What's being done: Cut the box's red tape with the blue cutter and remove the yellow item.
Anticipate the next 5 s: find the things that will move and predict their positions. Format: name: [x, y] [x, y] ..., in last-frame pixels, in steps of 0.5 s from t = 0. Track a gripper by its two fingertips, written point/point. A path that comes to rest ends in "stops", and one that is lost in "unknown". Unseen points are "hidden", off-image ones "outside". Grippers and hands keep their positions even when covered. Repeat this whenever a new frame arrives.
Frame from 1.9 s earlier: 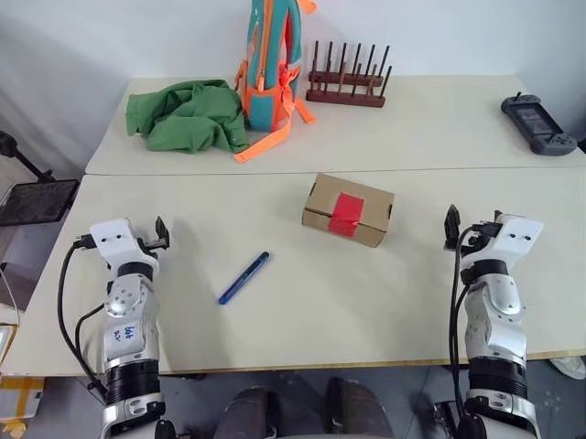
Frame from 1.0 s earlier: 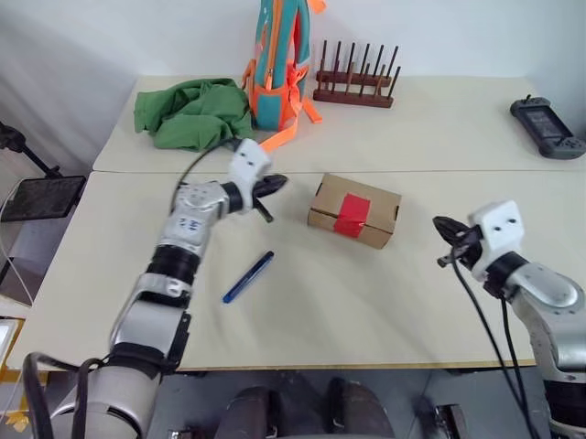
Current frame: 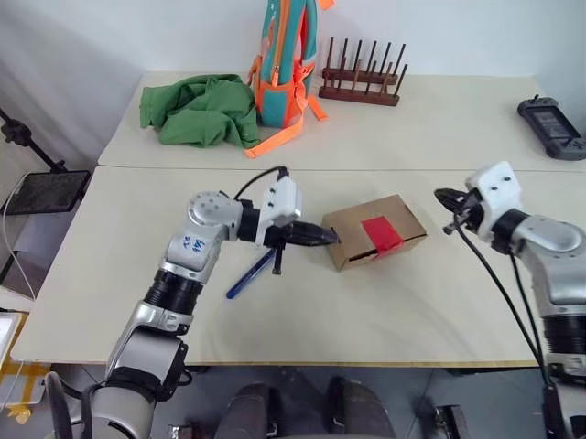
cardboard box with red tape: [373, 231] [374, 236] [375, 247] [369, 252] [361, 253] [361, 253] [359, 253] [361, 254] [360, 255] [358, 256] [363, 258]
blue cutter: [252, 273] [251, 273] [252, 273] [251, 274] [249, 274] [249, 274] [247, 275] [249, 275] [254, 280] [264, 293] [302, 323]
left gripper: [336, 237]/[339, 241] [332, 218]/[335, 220] [347, 252]/[350, 255] [330, 245]/[333, 251] [233, 217]/[240, 235] [124, 257]/[150, 287] [205, 256]/[232, 286] [234, 260]/[261, 287] [251, 272]/[266, 286] [265, 288]/[269, 295] [300, 318]/[301, 326]
right gripper: [434, 193]/[438, 190] [401, 262]/[405, 258] [400, 234]/[402, 230] [401, 234]/[405, 227] [418, 250]/[430, 221] [375, 293]/[393, 238] [379, 306]/[392, 250] [377, 308]/[391, 252] [376, 306]/[392, 251] [371, 309]/[387, 258] [354, 368]/[356, 335]

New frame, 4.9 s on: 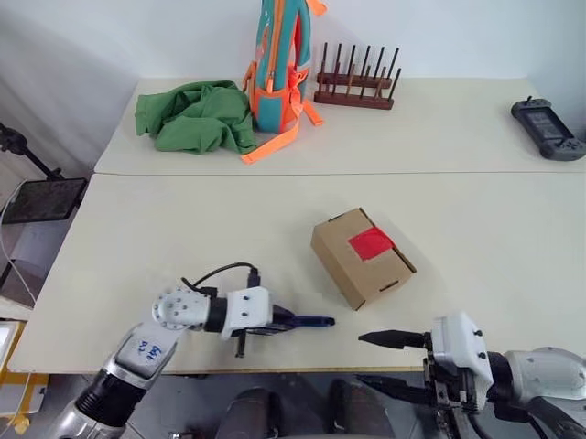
blue cutter: [297, 322] [324, 329] [326, 329] [328, 328] [327, 327] [317, 317] [324, 291] [335, 273] [337, 267] [338, 263] [406, 249]
left gripper: [296, 316]/[298, 325] [316, 324]/[317, 333] [318, 323]/[319, 333] [321, 322]/[322, 332] [322, 321]/[323, 331] [312, 311]/[313, 322] [315, 284]/[314, 296] [327, 266]/[326, 278] [331, 261]/[331, 273] [333, 254]/[333, 282] [308, 253]/[309, 275]
right gripper: [355, 377]/[358, 338] [347, 332]/[348, 327] [346, 331]/[347, 326] [344, 329]/[345, 324] [330, 327]/[331, 322] [354, 326]/[358, 306] [362, 298]/[371, 278] [344, 276]/[357, 264] [340, 271]/[352, 263] [344, 268]/[355, 262] [417, 257]/[428, 251]

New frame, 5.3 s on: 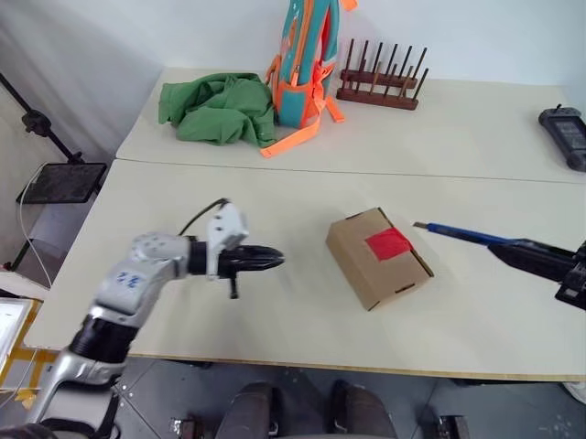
cardboard box with red tape: [379, 258] [375, 257] [376, 257] [375, 257] [375, 257] [376, 257] [379, 257] [386, 260] [393, 262] stops
blue cutter: [472, 237] [431, 209] [425, 214] [418, 217] [419, 219] [421, 223] [427, 226] [435, 231] [444, 236] [448, 239] [455, 250]
left gripper: [283, 255]/[285, 261] [359, 224]/[361, 229] [365, 226]/[366, 230] [368, 232]/[370, 237] [370, 232]/[371, 237] [371, 232]/[373, 237] [376, 234]/[378, 238] [384, 236]/[386, 241] [392, 239]/[394, 243] stops
right gripper: [487, 247]/[499, 241] [439, 216]/[451, 209] [430, 221]/[442, 213] [422, 223]/[434, 216] [423, 225]/[435, 217] [425, 229]/[437, 221] [430, 233]/[442, 224] [443, 239]/[456, 230] [456, 246]/[469, 235] [461, 252]/[474, 239] [471, 271]/[483, 257]

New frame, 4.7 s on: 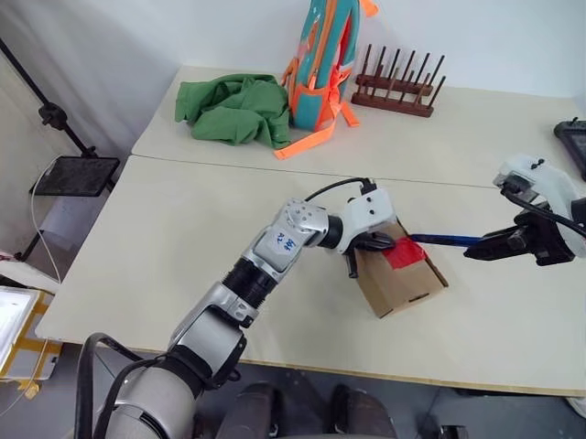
blue cutter: [450, 241] [459, 256] [453, 254] [460, 261] [463, 270] [459, 246] [436, 232] [400, 239] [380, 238] [386, 218] [381, 214]
left gripper: [394, 241]/[396, 244] [396, 242]/[398, 246] [393, 241]/[395, 245] [394, 242]/[395, 245] [394, 242]/[396, 245] [389, 240]/[391, 244] [389, 230]/[385, 245] [394, 214]/[380, 249] [389, 210]/[376, 241] [374, 206]/[371, 221] [367, 207]/[365, 218]
right gripper: [462, 254]/[475, 241] [477, 283]/[489, 267] [471, 280]/[484, 264] [477, 289]/[489, 273] [481, 302]/[494, 285] [475, 282]/[489, 265] [449, 270]/[463, 255] [413, 279]/[426, 265] [392, 282]/[405, 270] [396, 278]/[412, 268] [391, 251]/[402, 242]

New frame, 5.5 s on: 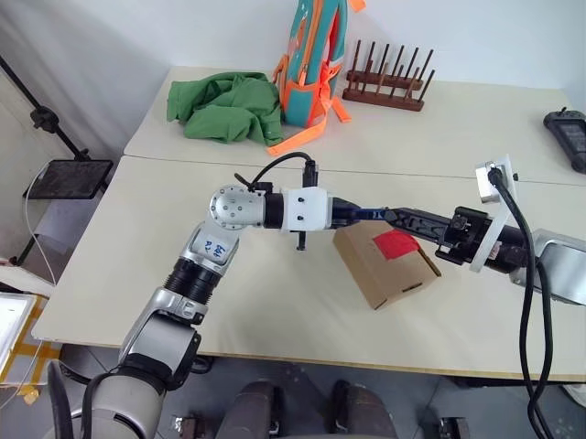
blue cutter: [374, 215] [374, 219] [373, 220] [372, 220] [407, 219] [443, 208] [446, 206] [440, 210] [436, 213] [437, 222] [442, 224]
left gripper: [362, 209]/[360, 220] [362, 213]/[359, 224] [362, 215]/[359, 226] [361, 214]/[358, 225] [341, 160]/[344, 179] [362, 173]/[366, 185] [378, 223]/[380, 226] [374, 234]/[375, 238] [374, 234]/[375, 238] [374, 234]/[375, 238] [380, 236]/[382, 240]
right gripper: [384, 219]/[388, 210] [382, 225]/[388, 218] [382, 227]/[387, 220] [381, 226]/[385, 219] [414, 225]/[423, 218] [452, 215]/[463, 207] [457, 211]/[469, 203] [451, 216]/[463, 208] [446, 219]/[458, 210] [446, 228]/[458, 220] [454, 228]/[466, 219]

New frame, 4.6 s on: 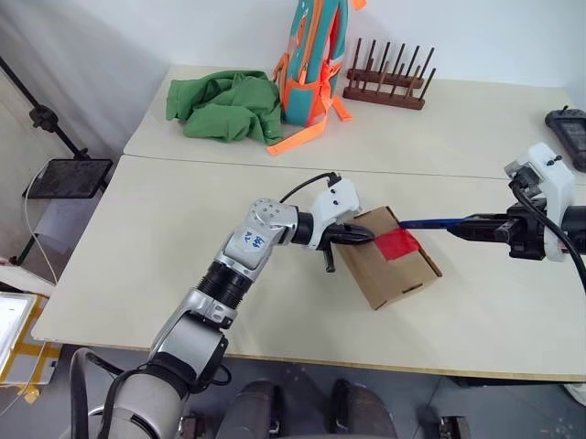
cardboard box with red tape: [385, 258] [391, 259] [392, 260] [387, 258] [377, 255] [372, 253] [373, 255] [364, 262] [348, 273] [334, 283] [335, 283]
blue cutter: [438, 223] [443, 224] [451, 235] [487, 232] [563, 238] [548, 249] [543, 255] stops
left gripper: [374, 234]/[375, 238] [382, 237]/[384, 241] [384, 238]/[385, 241] [375, 239]/[377, 243] [313, 220]/[315, 224] [279, 248]/[280, 252] [309, 259]/[311, 262] [317, 259]/[319, 262] [296, 250]/[298, 253] [298, 242]/[300, 246] [326, 250]/[327, 254]
right gripper: [446, 230]/[458, 221] [456, 228]/[468, 219] [464, 239]/[476, 229] [508, 236]/[521, 226] outside [530, 265]/[557, 260] [453, 260]/[463, 256] [404, 260]/[408, 255] [398, 267]/[405, 260] [385, 270]/[399, 257] [363, 262]/[385, 250]

